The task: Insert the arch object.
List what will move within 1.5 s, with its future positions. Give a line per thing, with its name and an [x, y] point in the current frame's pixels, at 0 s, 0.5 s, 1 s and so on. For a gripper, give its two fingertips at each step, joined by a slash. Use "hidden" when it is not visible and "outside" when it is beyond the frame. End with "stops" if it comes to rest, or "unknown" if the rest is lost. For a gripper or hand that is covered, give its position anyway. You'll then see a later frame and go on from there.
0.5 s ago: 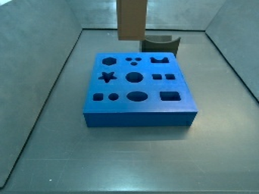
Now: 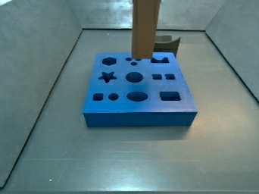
brown arch block: [145, 26] [151, 26] [159, 29] [166, 33]
robot gripper: [132, 3]/[161, 3] [139, 10]/[167, 10] [148, 16]/[174, 16] [155, 23]/[180, 24]

